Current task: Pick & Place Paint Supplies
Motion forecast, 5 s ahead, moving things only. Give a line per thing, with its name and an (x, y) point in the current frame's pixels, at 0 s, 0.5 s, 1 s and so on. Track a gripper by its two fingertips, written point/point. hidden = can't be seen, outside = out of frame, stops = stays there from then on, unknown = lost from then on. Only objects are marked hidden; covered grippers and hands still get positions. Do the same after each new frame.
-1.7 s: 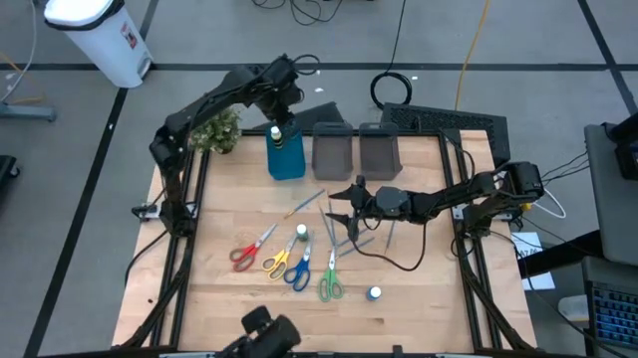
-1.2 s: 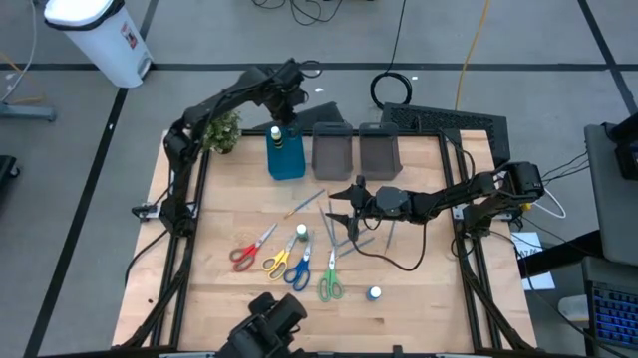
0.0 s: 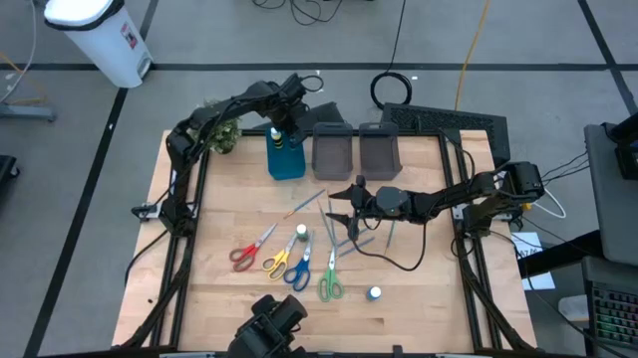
robot's left gripper: (290, 133)/(294, 138) (286, 128)/(296, 140) (282, 111)/(296, 128) (283, 123)/(289, 146) (269, 154)/(275, 176) (258, 169)/(260, 192) stops
robot's right gripper: (326, 213)/(329, 197) (326, 213)/(329, 197) (326, 214)/(329, 198) (326, 214)/(330, 198) (326, 216)/(329, 200) (356, 226)/(356, 210) (394, 270)/(391, 254) (404, 284)/(400, 269) (401, 285)/(394, 270) stops

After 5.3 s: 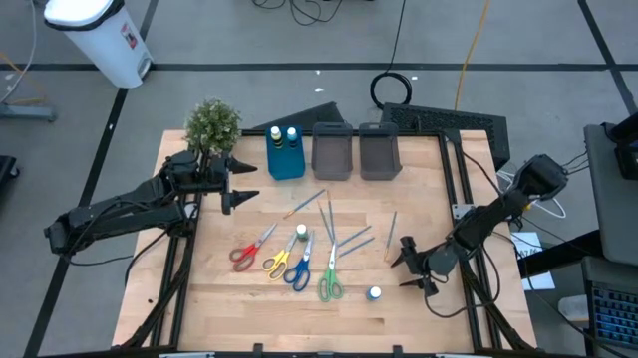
dark blue paint bottle: (373, 293) (373, 293) (373, 293) (373, 293) (373, 293) (373, 293) (373, 293) (373, 293) (369, 278) (364, 256) (360, 235)
robot's left gripper: (258, 169)/(260, 192) (258, 169)/(260, 192) (258, 169)/(260, 192) (258, 169)/(260, 192) (258, 169)/(260, 192) (258, 169)/(260, 192) (258, 169)/(260, 192) (258, 169)/(260, 192) (258, 169)/(260, 192) (258, 169)/(260, 192) (254, 153)/(256, 181)
robot's right gripper: (400, 287)/(392, 269) (397, 290)/(389, 273) (394, 294)/(385, 277) (391, 296)/(382, 279) (383, 300)/(375, 283) (377, 302)/(369, 285) (370, 303)/(363, 286) (370, 301)/(364, 287) (369, 298)/(365, 289) (362, 292)/(359, 283) (349, 237)/(349, 230)

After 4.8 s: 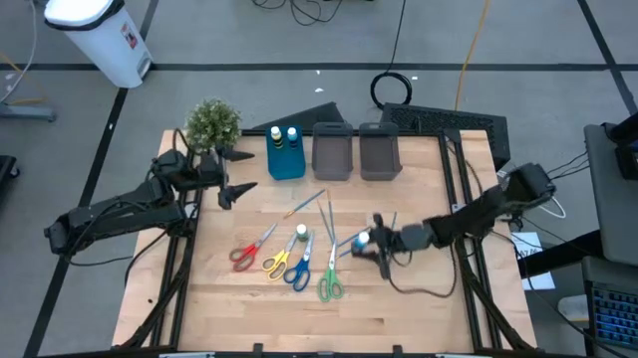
dark blue paint bottle: (361, 242) (357, 221) (355, 207) (354, 205) (354, 204) (354, 205) (354, 205) (354, 205) (354, 205) (354, 205) (345, 193)
robot's left gripper: (255, 155)/(258, 183) (256, 150)/(256, 178) (260, 150)/(258, 173) (298, 165)/(301, 186) (351, 185)/(352, 211) (353, 182)/(357, 208) (357, 186)/(360, 212) (357, 187)/(359, 214) (358, 192)/(359, 208) stops
robot's right gripper: (351, 253)/(351, 245) (348, 221)/(349, 214) (348, 216)/(349, 209) (348, 211)/(349, 204) stops

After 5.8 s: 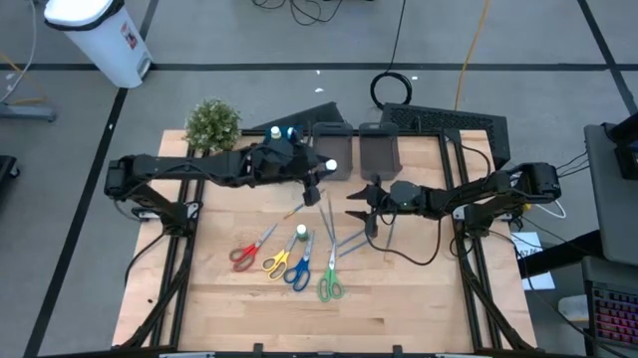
dark blue paint bottle: (328, 169) (310, 152) (291, 147) (276, 155) (273, 159) (271, 163) stops
robot's left gripper: (332, 159)/(335, 168) (312, 142)/(316, 150) (290, 140)/(295, 146) (277, 148)/(282, 152) (270, 152)/(276, 156) (272, 156)/(277, 161) (277, 159)/(282, 164) stops

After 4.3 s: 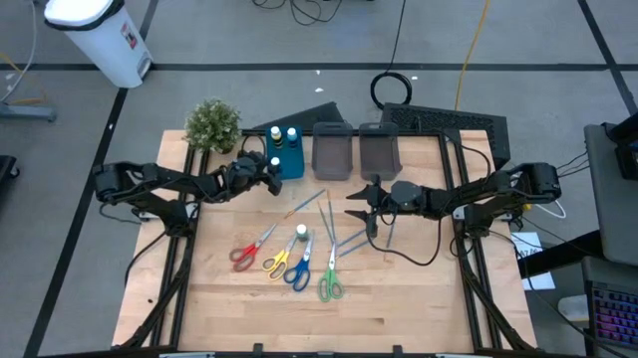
robot's left gripper: (275, 160)/(282, 165) (274, 158)/(283, 167) (277, 157)/(286, 166) (281, 157)/(288, 168) (287, 167)/(290, 180) (291, 182)/(289, 198) (290, 209)/(283, 226) (289, 215)/(282, 233) (296, 203)/(293, 221) (301, 212)/(300, 237) (304, 218)/(304, 242)

